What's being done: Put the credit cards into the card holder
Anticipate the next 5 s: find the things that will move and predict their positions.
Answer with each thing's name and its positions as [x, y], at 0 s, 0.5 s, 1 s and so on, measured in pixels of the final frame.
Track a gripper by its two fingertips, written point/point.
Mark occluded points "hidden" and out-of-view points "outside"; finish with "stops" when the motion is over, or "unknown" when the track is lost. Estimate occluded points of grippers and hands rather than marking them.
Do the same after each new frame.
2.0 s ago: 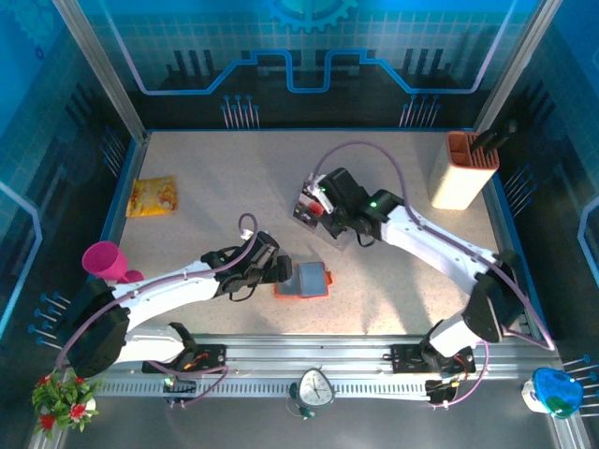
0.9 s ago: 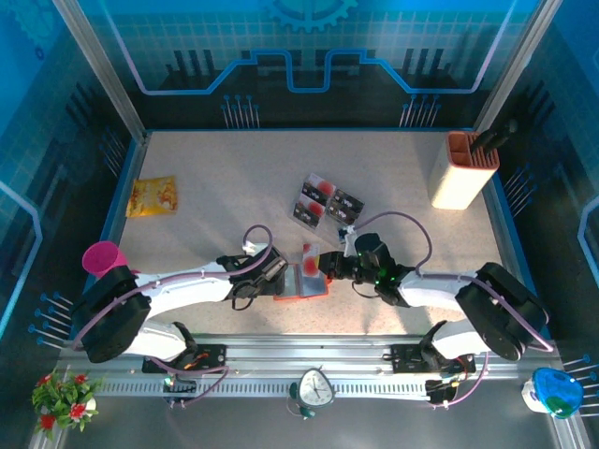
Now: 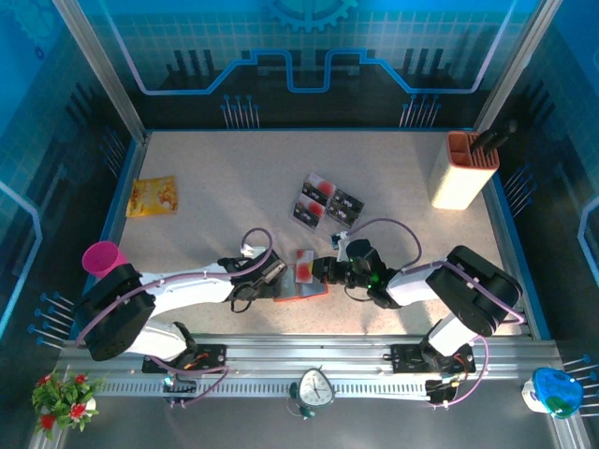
white credit card with red circles: [304, 267] [303, 268] [304, 268] [304, 267] [302, 269] [301, 273] [300, 277] [299, 280] [295, 282] stops
robot's left gripper: [245, 284]/[272, 284] [245, 284]/[272, 284] [253, 274]/[280, 275] [248, 282]/[276, 283] [250, 282]/[277, 282] [249, 282]/[276, 282] [249, 282]/[276, 282] [249, 282]/[276, 282] [249, 282]/[276, 282] [244, 282]/[272, 280] [236, 288]/[264, 285]
robot's right gripper: [310, 266]/[311, 266] [310, 267]/[310, 267] [310, 267]/[311, 267] [310, 266]/[311, 266] [309, 269]/[309, 269] [307, 272]/[308, 272] [309, 277]/[309, 277] [306, 280]/[307, 280] [302, 280]/[302, 280] [301, 271]/[309, 271] [298, 277]/[300, 276]

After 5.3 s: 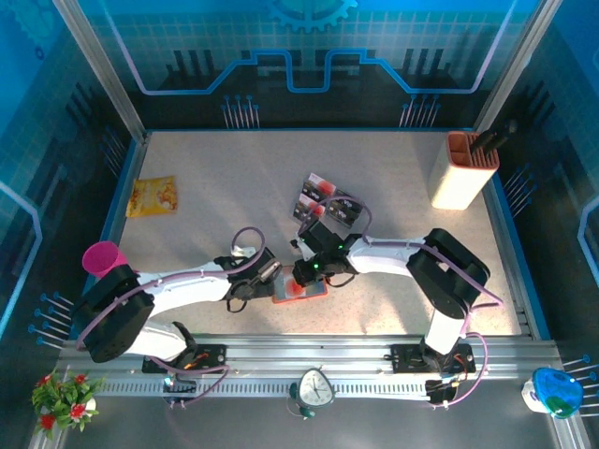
white credit card with red circles: [293, 283] [287, 285] [286, 285] [283, 287] [280, 288] [279, 288] [279, 288] [279, 288] [279, 288] hidden hidden
robot's left gripper: [237, 287]/[264, 285] [237, 287]/[264, 285] [237, 288]/[264, 285] [237, 288]/[264, 285] [237, 287]/[264, 284] [235, 281]/[263, 277] [244, 269]/[277, 266] [259, 280]/[292, 280] [264, 281]/[297, 282] [261, 285]/[289, 287] [260, 285]/[288, 287]
robot's right gripper: [297, 279]/[298, 279] [289, 280]/[290, 280] [295, 273]/[296, 273] [294, 280]/[294, 280] [290, 282]/[291, 282] [294, 275]/[295, 275] [312, 270]/[314, 269] [311, 273]/[312, 272] [303, 274]/[304, 274] stops

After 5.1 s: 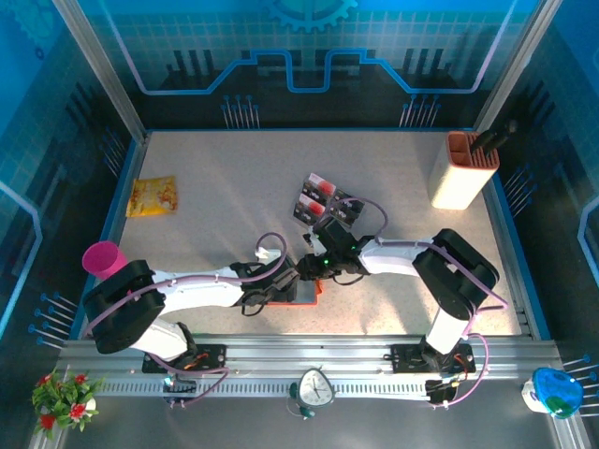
orange card holder with clear sleeves: [291, 288] [289, 288] [287, 288] [287, 288] [287, 288] [287, 288] [289, 288] [299, 285] [309, 281] stops
white credit card with red circles: hidden hidden [272, 288] [272, 288] [272, 288] [272, 288] [274, 289] [283, 286] [294, 280] stops
robot's left gripper: [260, 285]/[288, 287] [259, 285]/[288, 286] [241, 281]/[273, 279] [222, 284]/[255, 280] [223, 279]/[255, 273] [228, 279]/[260, 274] [235, 275]/[267, 269] [238, 276]/[270, 270] [240, 275]/[273, 270] [240, 279]/[272, 275] [237, 274]/[269, 269]
robot's right gripper: [299, 275]/[307, 274] [295, 274]/[302, 274] [279, 268]/[289, 267] [261, 271]/[273, 270] [259, 283]/[270, 282] [286, 261]/[297, 260] [316, 282]/[328, 278] [335, 276]/[335, 276] [336, 265]/[348, 263] [310, 222]/[321, 217] [304, 213]/[314, 208]

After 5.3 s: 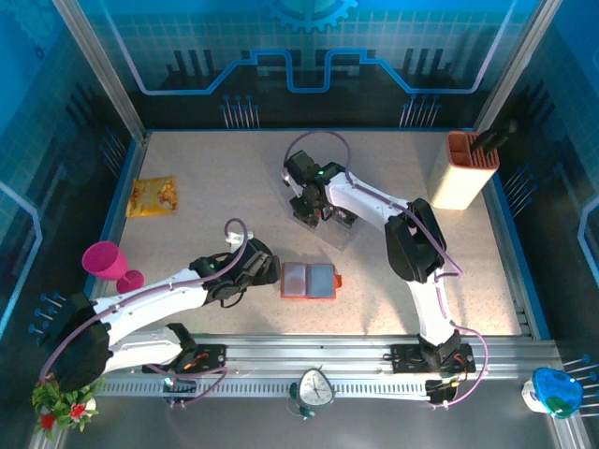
black VIP credit card: [306, 216] [306, 216] [306, 216] [303, 212] [301, 211] [311, 232] [321, 259] [314, 263] [311, 267] [310, 271] [311, 274]
robot's left gripper: [238, 268]/[271, 265] [238, 269]/[272, 266] [239, 269]/[272, 266] [239, 269]/[272, 267] [239, 269]/[273, 267] [250, 268]/[283, 268] [258, 275]/[291, 279] [253, 279]/[285, 284] stops
robot's right gripper: [303, 212]/[311, 206] [306, 216]/[311, 213] [305, 215]/[310, 211] [306, 212]/[307, 212] [301, 201]/[301, 201] [320, 232]/[321, 231] [330, 260]/[331, 260] [320, 264]/[321, 264] [320, 265]/[321, 266] [319, 269]/[320, 269] [319, 272]/[319, 272]

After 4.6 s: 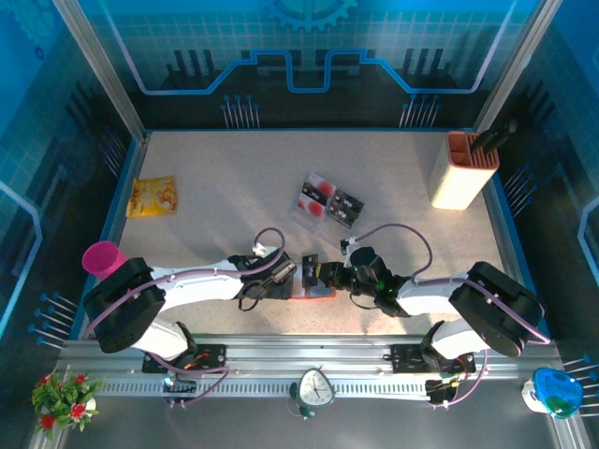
black VIP credit card: [310, 271] [311, 274] [313, 276] [312, 278] [312, 280] [313, 281] [311, 281] [308, 281] [299, 281] [296, 281] [294, 280]
robot's left gripper: [250, 282]/[283, 286] [250, 283]/[283, 286] [251, 283]/[283, 286] [251, 283]/[284, 286] [251, 283]/[284, 285] [251, 283]/[284, 285] [251, 283]/[284, 285] [251, 283]/[284, 285] [251, 282]/[284, 285] [240, 281]/[273, 280] [238, 284]/[271, 284]
robot's right gripper: [318, 270]/[319, 270] [320, 274]/[320, 274] [322, 276]/[323, 276] [321, 279]/[321, 279] [321, 279]/[322, 280] [324, 281]/[325, 281] [321, 279]/[322, 279] [319, 281]/[319, 281] [304, 281]/[308, 281] [303, 276]/[305, 276] [305, 282]/[305, 282]

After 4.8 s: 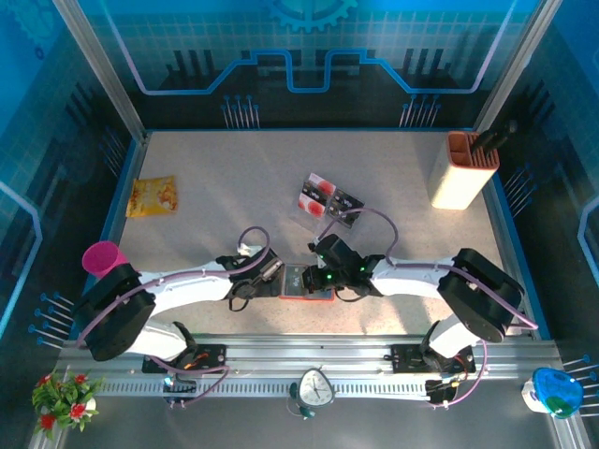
robot's left gripper: [238, 284]/[271, 283] [238, 284]/[271, 284] [238, 284]/[271, 284] [238, 284]/[270, 284] [238, 284]/[271, 284] [234, 281]/[267, 281] [247, 271]/[280, 269] [261, 277]/[295, 278] [263, 279]/[296, 281] [268, 277]/[301, 279] [269, 281]/[301, 285]
robot's right gripper: [305, 280]/[306, 280] [300, 282]/[300, 282] [300, 279]/[301, 278] [304, 285]/[304, 285] [300, 287]/[300, 287] [304, 273]/[306, 273] [326, 265]/[329, 264] [323, 271]/[323, 271] [321, 273]/[321, 273] [316, 274]/[316, 274] [315, 273]/[316, 273]

